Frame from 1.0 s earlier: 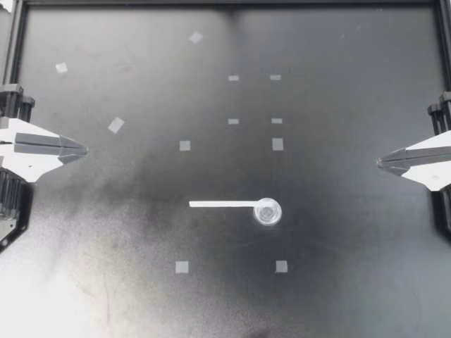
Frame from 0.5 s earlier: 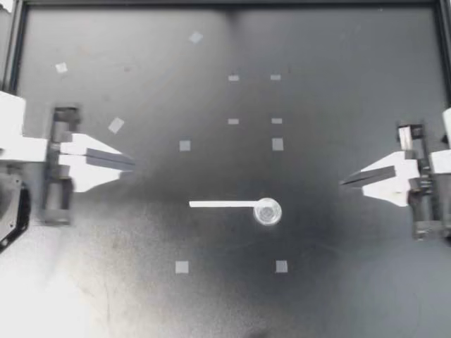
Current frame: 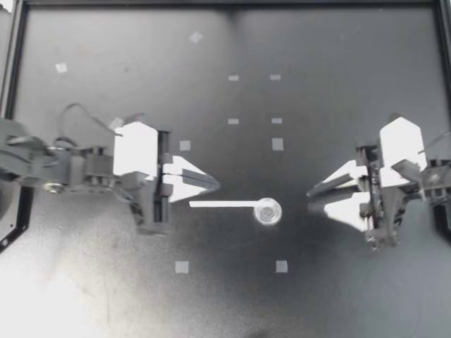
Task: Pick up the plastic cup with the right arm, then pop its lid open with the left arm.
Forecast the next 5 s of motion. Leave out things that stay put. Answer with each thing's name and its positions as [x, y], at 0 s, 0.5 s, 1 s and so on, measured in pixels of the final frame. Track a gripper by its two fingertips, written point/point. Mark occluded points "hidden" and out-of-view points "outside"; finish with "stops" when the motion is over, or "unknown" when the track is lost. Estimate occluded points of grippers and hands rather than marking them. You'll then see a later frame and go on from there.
clear plastic cup with lid: [267, 212] [267, 212] [267, 212] [267, 212] [266, 213] [264, 215] [264, 218] [267, 219] [274, 211] [283, 204] [281, 208]
left gripper: [220, 184]/[219, 187] [245, 193]/[245, 196] [254, 204]/[253, 207] [258, 206]/[258, 209] [260, 207]/[260, 211] [259, 209]/[259, 212] [258, 208]/[258, 211] [254, 198]/[253, 201] [223, 189]/[223, 192] [259, 204]/[260, 205] [264, 207]/[266, 207]
right gripper: [307, 194]/[308, 207] [295, 208]/[295, 228] [286, 210]/[284, 230] [280, 207]/[278, 227] [275, 204]/[272, 226] [270, 206]/[267, 227] [266, 209]/[262, 230] [269, 209]/[266, 230] [277, 201]/[274, 228] [285, 189]/[285, 221] [281, 192]/[283, 224]

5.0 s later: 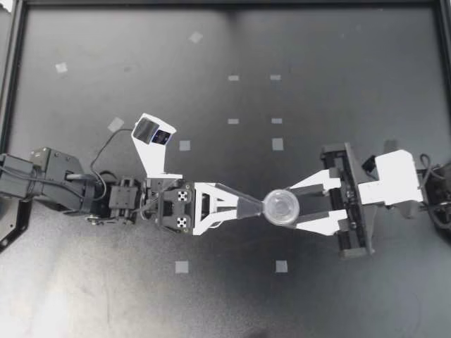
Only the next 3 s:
clear plastic cup with lid: [281, 208] [292, 207] [302, 207] [307, 207] stops
left gripper: [264, 207]/[266, 207] [253, 203]/[253, 216] [242, 199]/[240, 224] [235, 197]/[233, 230] stops
right gripper: [281, 192]/[283, 224] [291, 194]/[290, 225] [300, 196]/[297, 226] [304, 198]/[300, 228] stops

